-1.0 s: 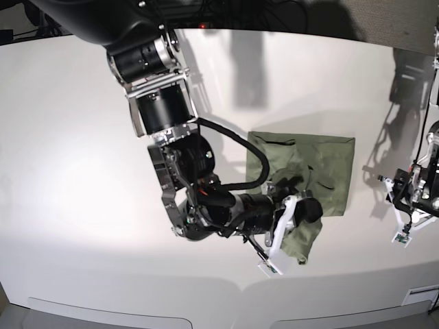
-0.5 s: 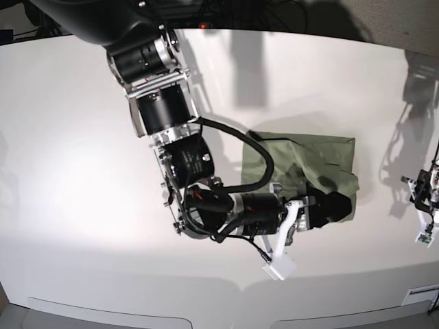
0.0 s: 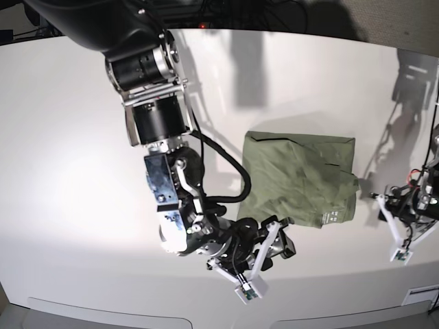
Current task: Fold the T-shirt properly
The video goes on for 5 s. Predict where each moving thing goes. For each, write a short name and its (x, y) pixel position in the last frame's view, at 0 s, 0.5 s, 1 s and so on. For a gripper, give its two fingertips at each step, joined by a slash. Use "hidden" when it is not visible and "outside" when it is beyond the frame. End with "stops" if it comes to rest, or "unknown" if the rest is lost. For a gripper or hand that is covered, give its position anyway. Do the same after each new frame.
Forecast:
olive green T-shirt: (298, 178) (298, 178) (299, 178) (300, 178) (315, 178) (344, 182) (349, 184) (357, 185) (364, 189) (364, 200) (364, 200)
robot's left gripper: (401, 218)/(383, 212) (337, 189)/(318, 180) (330, 209)/(310, 199) (292, 208)/(271, 201) (338, 176)/(320, 170) (363, 185)/(345, 179) (363, 179)/(346, 173) (378, 184)/(361, 176) (390, 175)/(375, 167) (398, 226)/(382, 219) (419, 217)/(403, 213)
robot's right gripper: (308, 249)/(290, 263) (267, 225)/(250, 235) (269, 225)/(252, 236) (275, 224)/(258, 235) (272, 234)/(255, 244) (293, 231)/(277, 242) (296, 210)/(281, 222) (300, 190)/(286, 204) (306, 200)/(292, 214) (306, 201)/(292, 214) (264, 243)/(249, 260)

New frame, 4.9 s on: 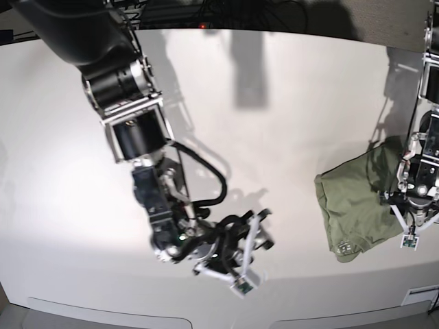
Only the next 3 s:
robot's left gripper: (421, 218)/(405, 214) (427, 191)/(408, 187) outside/(432, 96) (419, 19)/(400, 15) outside outside outside
robot's right gripper: (282, 241)/(267, 257) (185, 231)/(165, 243) (102, 139)/(81, 151) (111, 18)/(92, 29) outside outside outside

